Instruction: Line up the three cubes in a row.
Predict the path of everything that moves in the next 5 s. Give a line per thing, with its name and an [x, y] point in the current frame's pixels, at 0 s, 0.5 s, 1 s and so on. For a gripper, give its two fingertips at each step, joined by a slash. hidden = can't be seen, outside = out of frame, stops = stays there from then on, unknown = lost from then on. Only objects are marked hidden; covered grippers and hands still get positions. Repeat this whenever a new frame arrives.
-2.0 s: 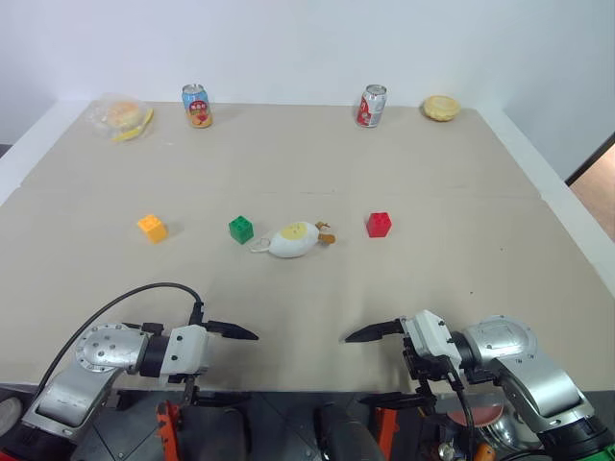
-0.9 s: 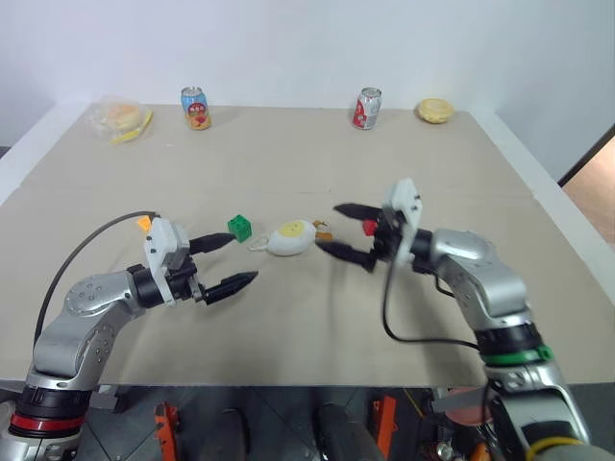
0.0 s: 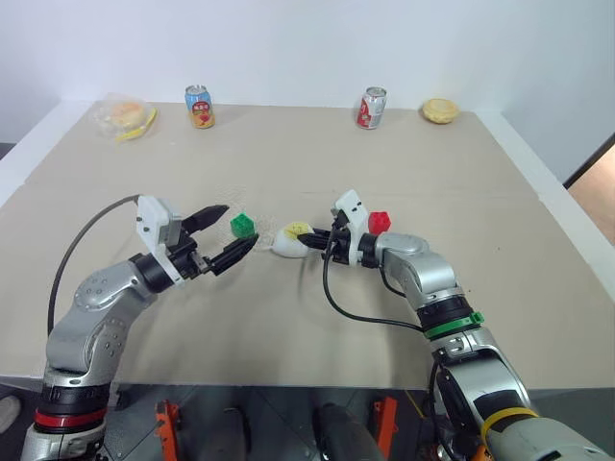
white and yellow plush toy: [296, 239] [438, 164] [530, 236] hidden [541, 251] stops
red cube: [379, 225] [379, 225] [379, 225] [379, 225] [379, 225] [381, 224] [369, 246] [340, 295] [340, 303] stops
left gripper: [230, 206]/[259, 234] [297, 196]/[321, 230] [360, 200]/[381, 241] [334, 202]/[357, 240] [310, 197]/[334, 232] [308, 194]/[333, 229] [297, 214]/[316, 253] [275, 258]/[279, 306] [274, 263]/[279, 313] [262, 247]/[275, 289] [226, 209]/[257, 230]
right gripper: [307, 229]/[297, 237] [452, 159]/[440, 164] [536, 233]/[524, 238] [543, 196]/[504, 196] [418, 205]/[386, 208] [392, 212]/[369, 218] [370, 235]/[356, 247] [326, 283]/[327, 306] [321, 287]/[326, 319] [318, 260]/[321, 306] [320, 189]/[302, 226]

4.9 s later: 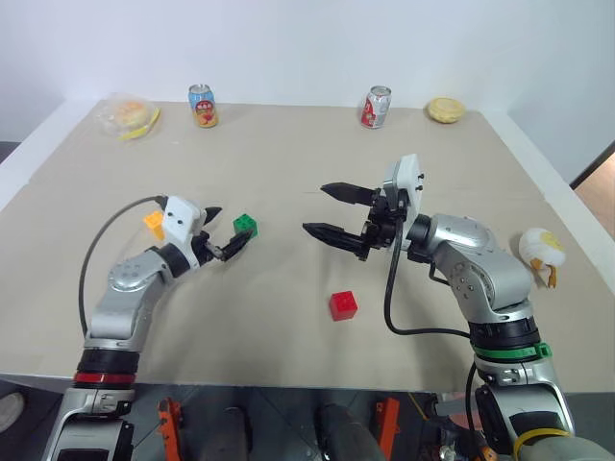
green cube: [241, 229] [247, 227] [261, 263] [275, 299] [289, 306] stops
yellow cube: [156, 227] [163, 224] [163, 224] [163, 224] [163, 224] [163, 224] [163, 224] hidden [164, 224] [168, 224] [179, 236]
left gripper: [222, 208]/[254, 230] [243, 213]/[270, 232] [266, 252]/[280, 273] [288, 291]/[290, 313] [302, 299]/[303, 321] [306, 294]/[305, 334] [286, 255]/[293, 296] [189, 193]/[223, 209] [154, 206]/[184, 219] [165, 217]/[184, 227] [179, 233]/[193, 244]
right gripper: [320, 188]/[302, 226] [322, 190]/[303, 229] [332, 211]/[319, 254] [343, 232]/[335, 279] [346, 245]/[339, 289] [347, 247]/[338, 291] [339, 235]/[328, 279] [307, 197]/[291, 239] [301, 203]/[285, 244] [305, 202]/[287, 243] [310, 210]/[295, 253]

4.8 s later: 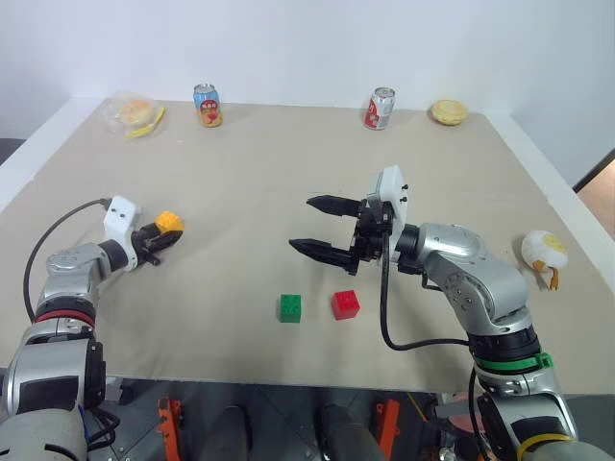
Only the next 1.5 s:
yellow cube: [169, 225] [195, 254] [221, 283] [241, 306]
left gripper: [168, 222]/[184, 231] [196, 249]/[207, 264] [223, 275]/[230, 296] [246, 297]/[247, 325]
right gripper: [307, 202]/[288, 242] [316, 223]/[306, 269] [326, 245]/[323, 296] [333, 262]/[337, 318]

